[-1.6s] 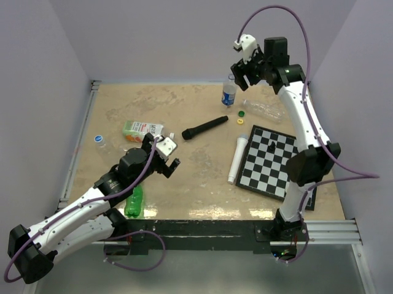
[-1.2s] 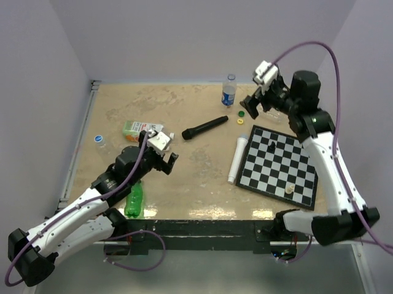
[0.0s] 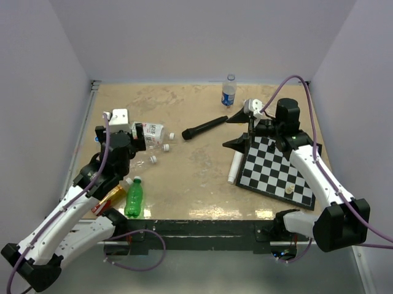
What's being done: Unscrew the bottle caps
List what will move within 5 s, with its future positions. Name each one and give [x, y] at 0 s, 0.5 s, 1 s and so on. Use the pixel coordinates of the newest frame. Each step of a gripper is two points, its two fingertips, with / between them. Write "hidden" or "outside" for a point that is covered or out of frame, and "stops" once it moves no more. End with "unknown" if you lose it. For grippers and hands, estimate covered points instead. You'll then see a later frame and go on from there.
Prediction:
clear bottle with blue and white cap: [104, 148] hidden hidden hidden [162, 128] [200, 135] [204, 131] [207, 140] [207, 153] [205, 157] [206, 157]
robot's left gripper: [112, 133]/[137, 132] [92, 133]/[114, 125] [91, 144]/[102, 138] [83, 137]/[91, 133] [159, 114]/[166, 117] [192, 126]/[196, 129] [194, 121]/[199, 123] [173, 116]/[188, 135] [184, 147]/[189, 165] [189, 150]/[191, 161] [190, 152]/[192, 160]
robot's right gripper: [223, 143]/[226, 121] [222, 144]/[225, 123] [222, 145]/[225, 124] [221, 146]/[224, 125] [213, 160]/[210, 136] [209, 150]/[210, 128] [205, 148]/[205, 142] [210, 154]/[210, 143] [213, 164]/[211, 154] [213, 167]/[210, 156] [214, 168]/[211, 157]

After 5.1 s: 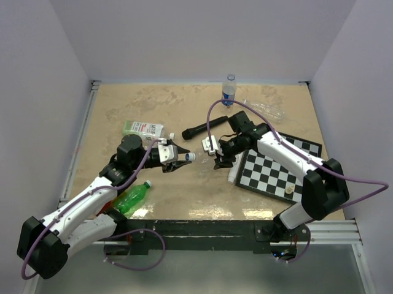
robot's left gripper: [190, 152]/[192, 161] [190, 153]/[191, 162] [189, 152]/[193, 156] [176, 151]/[190, 148] [171, 147]/[181, 169] [186, 150]/[189, 167] [189, 153]/[191, 164] [190, 155]/[191, 162] [187, 150]/[191, 154] [180, 148]/[189, 149] [162, 135]/[178, 150]

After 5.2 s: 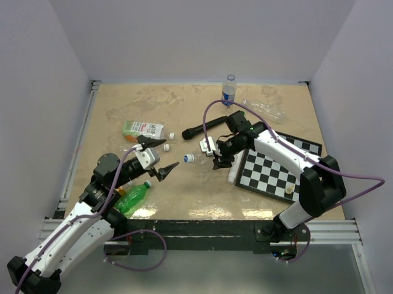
robot's left gripper: [166, 140]/[179, 161] [171, 147]/[181, 169] [174, 149]/[182, 171] [176, 151]/[183, 173] [177, 153]/[184, 174] [178, 153]/[184, 175] [178, 154]/[184, 175] [178, 154]/[184, 175] [180, 156]/[185, 177] stops

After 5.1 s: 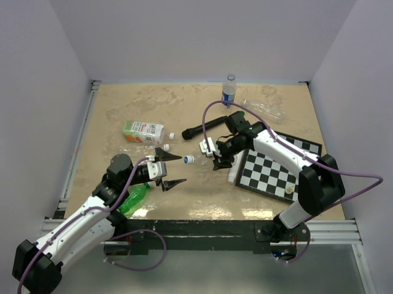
robot's left gripper: [182, 157]/[186, 178] [184, 158]/[188, 175] [186, 157]/[189, 168] [187, 158]/[189, 163] [184, 157]/[187, 159] [177, 152]/[186, 162] [165, 138]/[180, 157] [175, 143]/[184, 167] [176, 144]/[183, 169] [177, 144]/[184, 169] [181, 146]/[187, 171]

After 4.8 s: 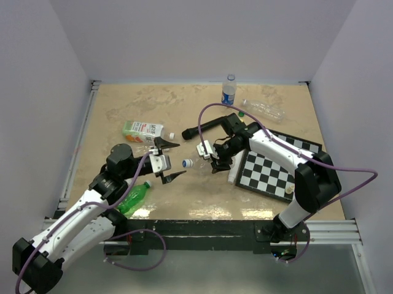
robot's left gripper: [180, 145]/[186, 170] [182, 146]/[188, 170] [184, 146]/[189, 170] [185, 147]/[189, 171] [186, 151]/[189, 170] [187, 159]/[189, 168] [187, 159]/[189, 166] [183, 158]/[187, 160] [172, 149]/[186, 157] [162, 139]/[178, 155] [173, 152]/[181, 174]

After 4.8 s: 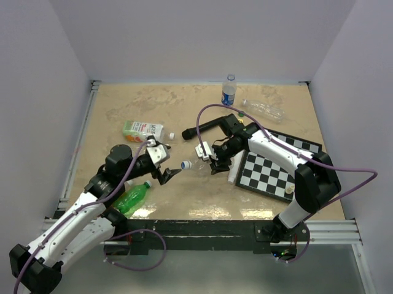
robot's left gripper: [170, 147]/[181, 168] [176, 154]/[182, 176] [182, 165]/[184, 175] [181, 165]/[184, 169] [176, 161]/[186, 165] [163, 146]/[177, 165] [168, 140]/[180, 164] [176, 142]/[185, 167] [181, 145]/[187, 169] [183, 149]/[187, 169] [185, 156]/[187, 172]

